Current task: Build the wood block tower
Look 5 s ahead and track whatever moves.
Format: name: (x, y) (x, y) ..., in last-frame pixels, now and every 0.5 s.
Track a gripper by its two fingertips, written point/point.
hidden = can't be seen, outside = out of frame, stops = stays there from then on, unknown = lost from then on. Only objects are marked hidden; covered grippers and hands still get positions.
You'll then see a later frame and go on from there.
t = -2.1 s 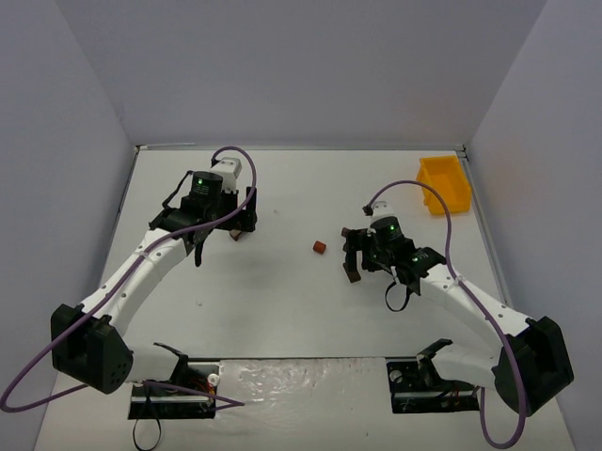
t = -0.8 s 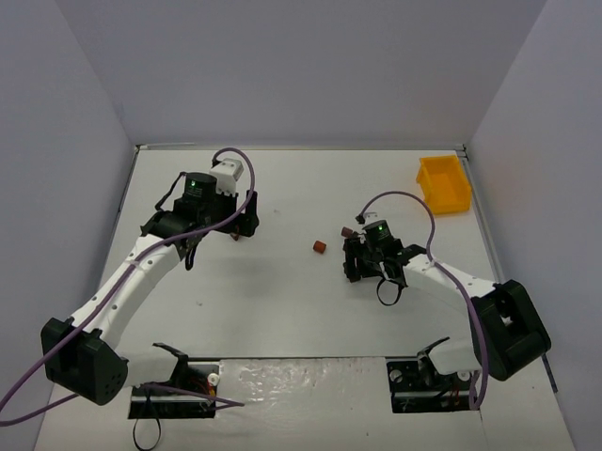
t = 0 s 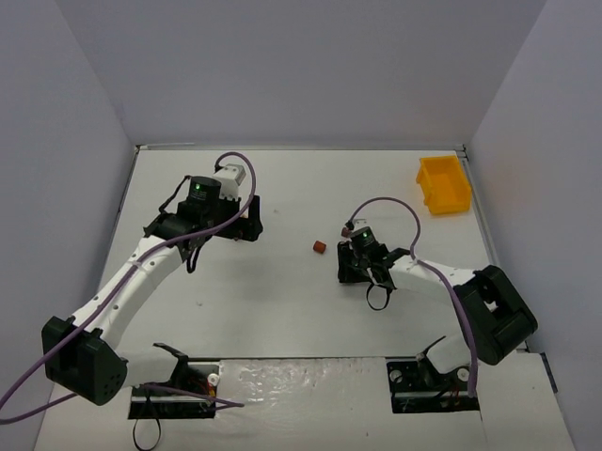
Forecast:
dark brown rectangular block: (347, 273) (335, 278) (339, 273) (339, 273) (339, 273) (339, 273) (339, 273) (323, 259) (237, 213) (234, 218) (236, 222)
robot's left gripper: (230, 223)/(263, 228) (257, 240)/(289, 247) (313, 248)/(337, 263) (334, 266)/(347, 278) (333, 271)/(344, 281) (335, 270)/(345, 279) (337, 272)/(344, 278) (320, 254)/(327, 260) (245, 208)/(253, 214) (233, 214)/(240, 220) (235, 218)/(242, 223)
robot's right gripper: (339, 276)/(352, 275) (326, 278)/(342, 275) (385, 226)/(416, 234) (400, 225)/(433, 234) (401, 226)/(434, 235) (400, 228)/(433, 237) (400, 228)/(432, 237) (400, 226)/(433, 232) (390, 221)/(423, 223) (387, 223)/(420, 223) (386, 224)/(419, 223)

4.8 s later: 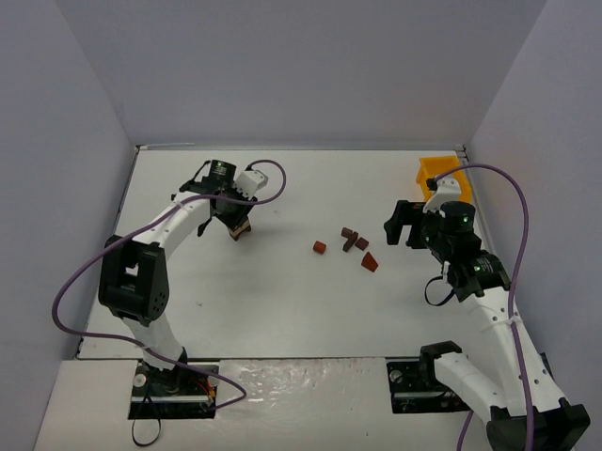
robot's left gripper: (235, 219)/(242, 224) (234, 215)/(241, 221) (235, 216)/(242, 222) (235, 217)/(241, 222) (235, 218)/(241, 223) (236, 219)/(242, 224) (236, 219)/(242, 224) (233, 215)/(246, 226) (231, 200)/(250, 207) (314, 217)/(332, 225) (346, 236)/(357, 241)
robot's right gripper: (386, 224)/(419, 223) (386, 225)/(418, 224) (385, 225)/(418, 224) (385, 225)/(417, 224) (384, 226)/(416, 225) (384, 227)/(416, 226) (384, 227)/(416, 226) (383, 227)/(415, 226) (381, 228)/(413, 228) (386, 233)/(418, 238) (391, 233)/(422, 239)

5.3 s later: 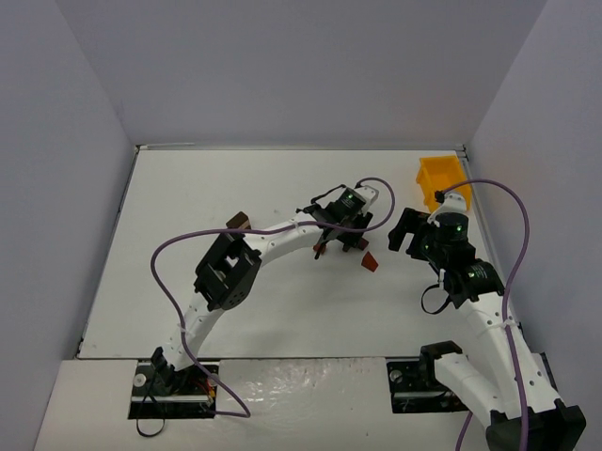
long reddish-brown block: (350, 241) (348, 242) (345, 244) (343, 244) hidden hidden hidden hidden (271, 277) stops
robot's left gripper: (347, 235)/(358, 241) (347, 240)/(353, 243) (348, 241)/(352, 243) (335, 235)/(338, 237) (269, 260)/(273, 262) (267, 272)/(272, 275) (272, 272)/(287, 278) (269, 256)/(285, 260) (266, 269)/(281, 274) stops

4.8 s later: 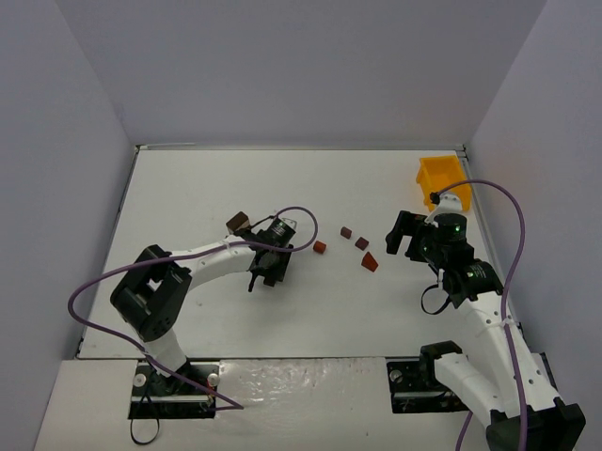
long reddish-brown block: (271, 277) (271, 277) (271, 277) (271, 276) (260, 253) (237, 221) stops
robot's left gripper: (267, 273)/(278, 277) (267, 273)/(277, 275) (268, 272)/(278, 275) (269, 273)/(276, 275) (261, 238)/(269, 243) (230, 211)/(238, 215) (232, 217)/(239, 222) stops

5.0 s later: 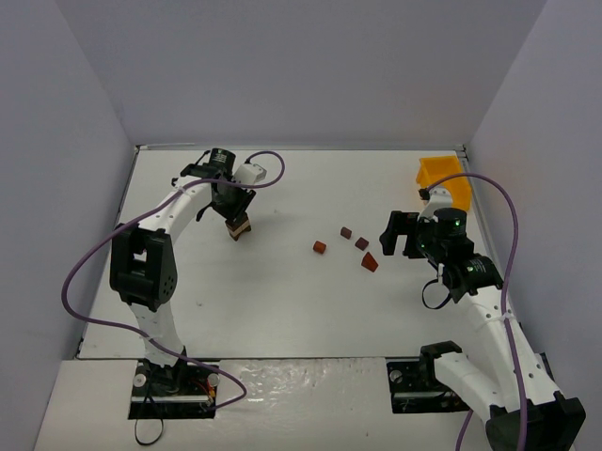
robot's left gripper: (234, 217)/(241, 222) (234, 217)/(241, 222) (234, 217)/(241, 222) (233, 217)/(242, 223) (232, 207)/(245, 215) (255, 208)/(273, 213) (253, 228)/(270, 232) (243, 234)/(261, 239) (233, 239)/(251, 244) (215, 242)/(234, 246) (196, 253)/(217, 256)
robot's right gripper: (381, 237)/(416, 236) (381, 237)/(416, 236) (381, 237)/(416, 236) (380, 237)/(415, 236) (380, 238)/(414, 237) (375, 241)/(406, 241) (350, 237)/(370, 232) (349, 238)/(362, 232) (344, 234)/(351, 229) (331, 223)/(334, 220) (276, 252)/(279, 248)

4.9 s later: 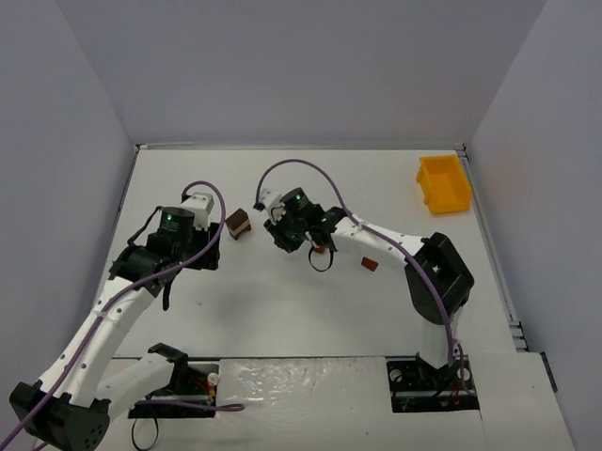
small purple-brown block: hidden hidden (273, 266) (273, 266) hidden (273, 266) (273, 266) (272, 264) (264, 247) (240, 211) (237, 203)
robot's left gripper: (197, 253)/(217, 255) (194, 257)/(214, 259) (219, 255)/(238, 260) (256, 260)/(274, 269) (264, 261)/(282, 272) (269, 259)/(283, 268) (268, 261)/(280, 269) (270, 261)/(278, 265) (266, 241)/(274, 246) (233, 194)/(242, 198) (235, 200)/(243, 205)
robot's right gripper: (279, 244)/(282, 241) (269, 272)/(278, 260) (287, 241)/(312, 220) (371, 217)/(409, 211) (379, 224)/(417, 219) stops

